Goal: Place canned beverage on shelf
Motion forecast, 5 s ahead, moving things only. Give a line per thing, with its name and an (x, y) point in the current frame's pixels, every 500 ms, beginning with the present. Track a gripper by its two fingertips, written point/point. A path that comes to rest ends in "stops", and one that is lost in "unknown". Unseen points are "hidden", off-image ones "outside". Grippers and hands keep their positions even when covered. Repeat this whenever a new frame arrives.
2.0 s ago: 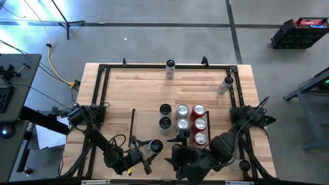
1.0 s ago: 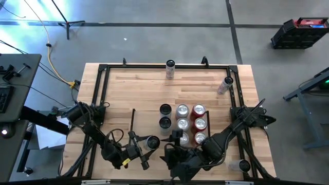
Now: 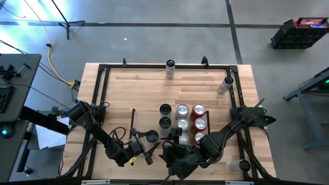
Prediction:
slim silver can with black lid: (152, 138) (151, 138) (150, 138) (149, 138) (149, 138) (150, 138) (153, 139) (157, 139) (158, 139) (160, 140) (162, 141)
robot's left gripper: (155, 132)/(161, 142) (151, 131)/(158, 142) (149, 128)/(157, 141) (146, 125)/(152, 141) (131, 135)/(134, 151) (142, 136)/(142, 151) (148, 140)/(147, 155) (151, 140)/(150, 155) (151, 141)/(149, 156) (153, 139)/(152, 154) (156, 142)/(154, 157)
robot's right gripper: (159, 153)/(160, 138) (158, 153)/(160, 138) (158, 153)/(160, 138) (158, 153)/(160, 138) (161, 161)/(163, 145) (162, 162)/(163, 147) (160, 164)/(161, 148) (160, 163)/(161, 147) (164, 164)/(164, 149) stops

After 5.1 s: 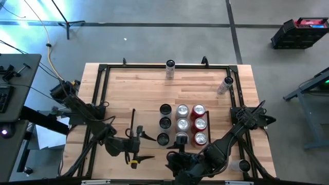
robot's left gripper: (157, 141)/(155, 156) (158, 140)/(157, 155) (159, 139)/(158, 154) (158, 138)/(156, 154) (157, 138)/(156, 153) (157, 137)/(156, 152) (157, 137)/(156, 152) (156, 139)/(155, 154) (153, 145)/(150, 160) (151, 153)/(147, 170) (154, 151)/(151, 168)
robot's right gripper: (166, 163)/(166, 148) (167, 160)/(168, 146) (166, 159)/(168, 144) (166, 158)/(168, 144) (166, 159)/(168, 144) (172, 158)/(174, 143) (171, 152)/(173, 137) (172, 153)/(174, 138) (186, 149)/(189, 134) (189, 158)/(193, 142) (172, 154)/(174, 139)

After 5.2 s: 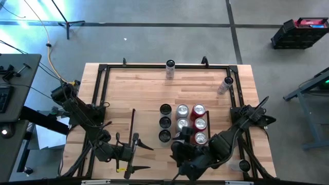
slim silver can with black lid: (240, 165) (240, 165) hidden hidden hidden (240, 165) hidden hidden hidden hidden (225, 151)
robot's left gripper: (153, 151)/(151, 168) (157, 147)/(155, 163) (157, 147)/(155, 163) (147, 165)/(141, 181) (135, 177)/outside (137, 175)/outside (139, 174)/outside (142, 170)/outside (146, 165)/(140, 181) stops
robot's right gripper: (171, 155)/(172, 140) (170, 152)/(171, 137) (171, 154)/(172, 139) (186, 168)/(187, 150) (208, 177)/(210, 159) (213, 175)/(216, 160) (236, 160)/(245, 151) (234, 167)/(244, 159) (237, 171)/(247, 163) (239, 174)/(249, 166) (232, 172)/(240, 166)

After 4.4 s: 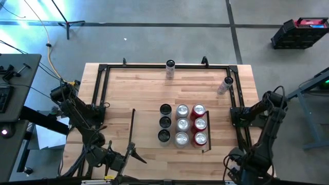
slim silver can with black lid: hidden hidden (216, 154) (208, 158) (207, 161) (207, 161) (206, 162) (204, 163) (203, 164) stops
robot's left gripper: (146, 165)/(140, 181) (146, 165)/(140, 182) (139, 166)/(132, 182) (136, 160)/(129, 177) stops
robot's right gripper: (239, 174)/(248, 166) (237, 174)/(245, 168) (215, 172)/(221, 164) (215, 172)/(218, 161) (214, 173)/(218, 162) (214, 174)/(217, 162) (219, 178)/(223, 166) (207, 184)/(211, 173) (216, 178)/(219, 166) (212, 173)/(213, 163) (206, 176)/(206, 170)

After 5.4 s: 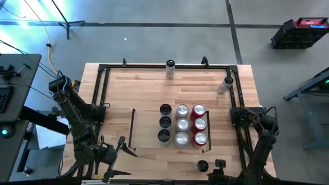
slim silver can with black lid: (201, 166) (200, 166) (200, 166) (199, 166) (196, 166) (196, 166) (193, 166) (192, 166) (190, 167) (188, 167) (186, 167)
robot's left gripper: (138, 158)/(132, 174) (140, 162)/(135, 179) (144, 163)/(139, 180) (146, 163)/(141, 179) (147, 164)/(142, 180) (150, 164)/(146, 180) stops
robot's right gripper: (207, 181)/(207, 175) (207, 172)/(208, 167) (201, 181)/(201, 175) (204, 171)/(205, 166) (199, 179)/(200, 174) (201, 170)/(202, 165) (200, 174)/(200, 169) (195, 175)/(196, 170) (198, 168)/(198, 163) (197, 168)/(197, 163) (192, 170)/(192, 165)

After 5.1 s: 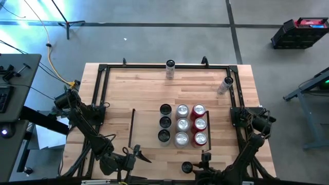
slim silver can with black lid: (186, 167) (185, 166) (181, 167) (178, 166) (175, 164) (172, 163) (171, 164) stops
robot's left gripper: (151, 164)/(147, 179) (152, 164)/(147, 180) (154, 170)/outside (159, 169)/(153, 184) (159, 168)/(154, 183) (159, 164)/(156, 179) (159, 161)/(159, 176) (162, 157)/(163, 172) (164, 158)/(166, 173) (169, 158)/(170, 172) (170, 159)/(171, 174)
robot's right gripper: (192, 169)/(193, 164) (188, 172)/(189, 162) (187, 173)/(187, 163) (182, 170)/(182, 161) (180, 171)/(180, 161) (175, 168)/(176, 158) (174, 169)/(175, 159) (173, 169)/(175, 159) stops

